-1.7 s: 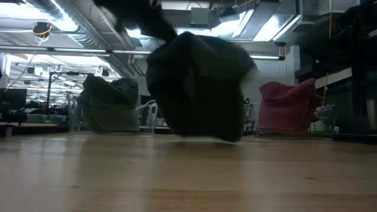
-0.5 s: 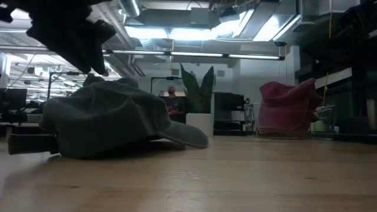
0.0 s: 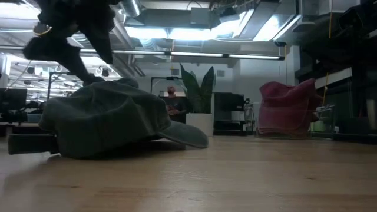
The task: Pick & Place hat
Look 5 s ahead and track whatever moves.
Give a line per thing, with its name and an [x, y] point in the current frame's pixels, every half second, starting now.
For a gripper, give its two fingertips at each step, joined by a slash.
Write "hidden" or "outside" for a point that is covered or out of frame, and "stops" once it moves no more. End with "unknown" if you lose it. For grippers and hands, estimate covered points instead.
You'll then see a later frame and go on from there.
green baseball cap: [109, 121] [117, 123] [127, 125] [115, 109] [99, 88] [82, 68] [85, 106] [95, 124] [104, 123] [101, 127] [100, 128]
robot's left gripper: [90, 81]/[110, 64] [91, 104]/[120, 91] [98, 118]/[115, 111] [97, 75]/[97, 73] [102, 35]/[100, 34] outside [108, 30]/[105, 28] [114, 78]/[110, 78] [115, 74]/[107, 65] [119, 74]/[123, 62] [117, 106]/[126, 101]

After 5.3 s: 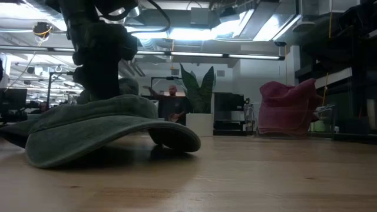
green baseball cap: [100, 128] [100, 128] [100, 129] [108, 130] [117, 131] [125, 128] [134, 124] [140, 114] [138, 95] [129, 85] [120, 77]
robot's left gripper: [111, 106]/[119, 98] [106, 104]/[114, 96] [107, 120]/[116, 111] [106, 138]/[114, 128] [120, 145]/[126, 139] [124, 138]/[124, 138] [135, 99]/[135, 99] [141, 79]/[141, 79] [146, 51]/[146, 51] [136, 27]/[136, 27] [123, 29]/[123, 29]

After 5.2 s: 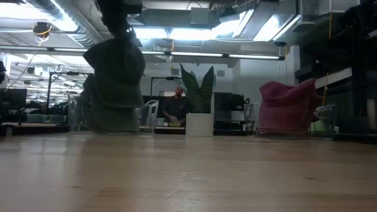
green baseball cap: [115, 73] [116, 89] [112, 99] [108, 101] stops
robot's left gripper: [123, 41]/[124, 41] [125, 63]/[125, 63] [114, 81]/[114, 81] [111, 93]/[113, 97] [109, 82]/[114, 88] [107, 64]/[113, 68] [137, 43]/[139, 40] [164, 39]/[162, 32] [129, 62]/[121, 53] [107, 67]/[97, 60] [95, 53]/[82, 45]

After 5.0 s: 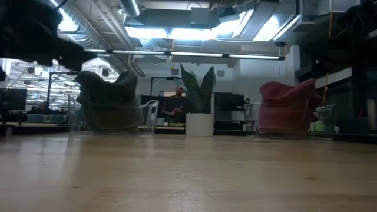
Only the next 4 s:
robot's left gripper: [96, 55]/[83, 48] [94, 46]/[81, 37] stops

